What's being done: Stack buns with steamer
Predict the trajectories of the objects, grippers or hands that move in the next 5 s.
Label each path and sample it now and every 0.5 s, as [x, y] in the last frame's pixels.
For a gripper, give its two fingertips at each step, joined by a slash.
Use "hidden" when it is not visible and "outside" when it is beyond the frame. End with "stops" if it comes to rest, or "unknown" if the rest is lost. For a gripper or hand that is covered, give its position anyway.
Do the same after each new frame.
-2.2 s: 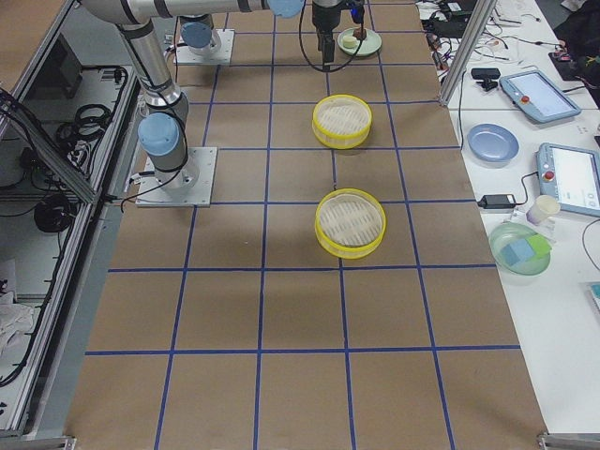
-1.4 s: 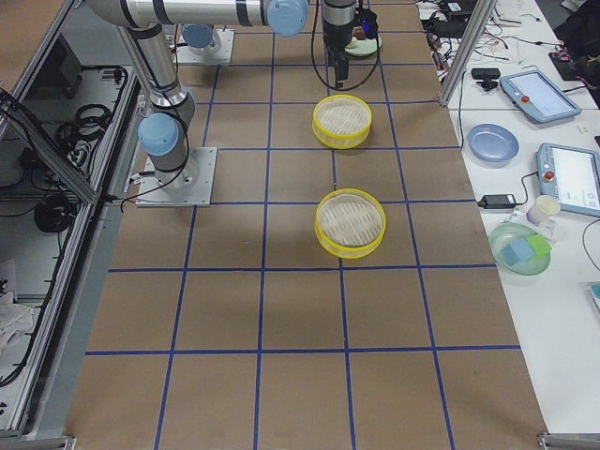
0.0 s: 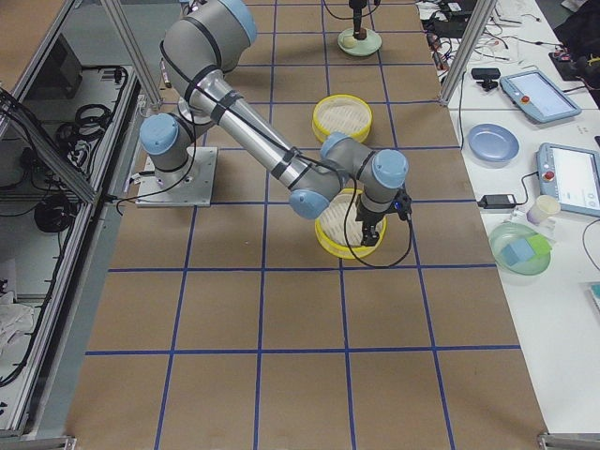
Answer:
yellow steamer basket: [350, 223] [350, 223] [349, 222] [348, 221] [351, 216] [354, 210] [356, 190] [357, 169] [358, 148] [355, 123] [351, 110]
white bun: [349, 41] [349, 41] [352, 39] [358, 35] [356, 59] [354, 86] hidden hidden hidden hidden hidden
robot's left gripper: [357, 32]/[357, 41] [351, 42]/[351, 51] [349, 45]/[349, 48] [362, 40]/[362, 41] [369, 57]/[370, 58] [358, 89]/[358, 89] [348, 103]/[350, 104] [345, 99]/[352, 104] [344, 94]/[352, 100] [350, 68]/[355, 77] [360, 30]/[360, 42]
robot's right gripper: [359, 221]/[364, 244] [356, 237]/[360, 258] [354, 245]/[357, 256] [355, 250]/[355, 252] [357, 248]/[357, 250] [361, 238]/[362, 240] [366, 214]/[366, 216] [364, 190]/[364, 192] [360, 170]/[360, 172] [353, 146]/[353, 148] [345, 123]/[344, 124]

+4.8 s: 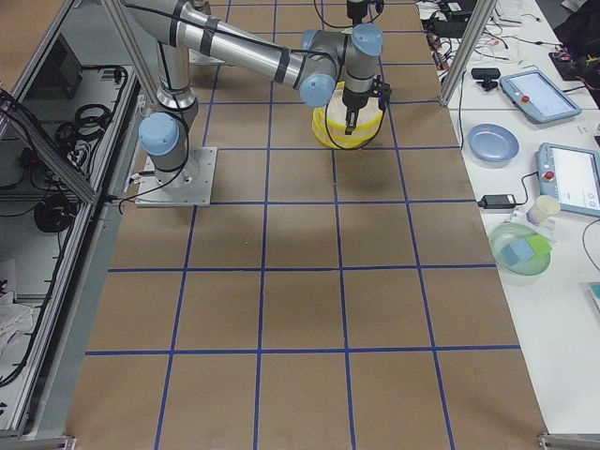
robot's left gripper: [357, 43]/[359, 54] [360, 20]/[359, 32] [360, 17]/[359, 29] [358, 26]/[357, 37] [360, 31]/[360, 40] [360, 39]/[360, 43] [362, 35]/[362, 37] [364, 22]/[365, 24] [367, 18]/[367, 19] [368, 22]/[368, 23] [369, 36]/[370, 37]
robot's right gripper: [348, 133]/[348, 135] [340, 118]/[340, 120] [338, 121]/[338, 122] [340, 123]/[340, 125] [337, 126]/[337, 128] [339, 126]/[339, 127] [342, 126]/[342, 127] [342, 127]/[342, 129] [346, 119]/[344, 132] [342, 96]/[340, 114] [317, 53]/[319, 72]

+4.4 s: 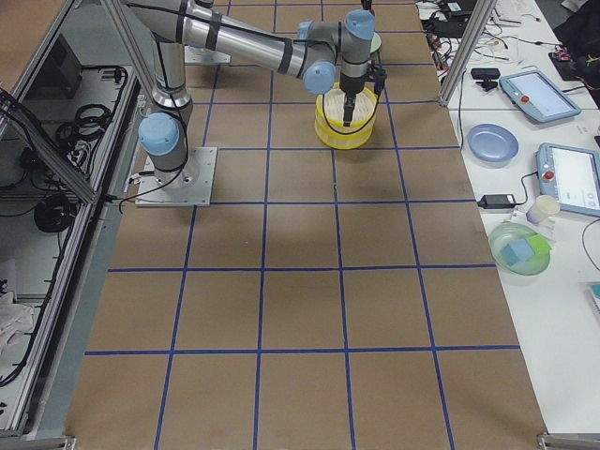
brown bun: hidden hidden hidden [348, 75] [339, 83] [334, 93] stops
robot's left gripper: [368, 20]/[368, 21] [368, 30]/[369, 31] [367, 54]/[368, 54] [349, 81]/[350, 81] [339, 89]/[345, 90] [335, 87]/[346, 89] [340, 71]/[348, 73] [347, 29]/[349, 37] outside/[342, 4] outside outside
robot's right gripper: [348, 106]/[346, 124] [320, 63]/[321, 82] [323, 45]/[327, 63] [325, 49]/[331, 65] [325, 49]/[331, 66] [325, 48]/[331, 66] [325, 48]/[331, 66] [326, 48]/[331, 65] stops

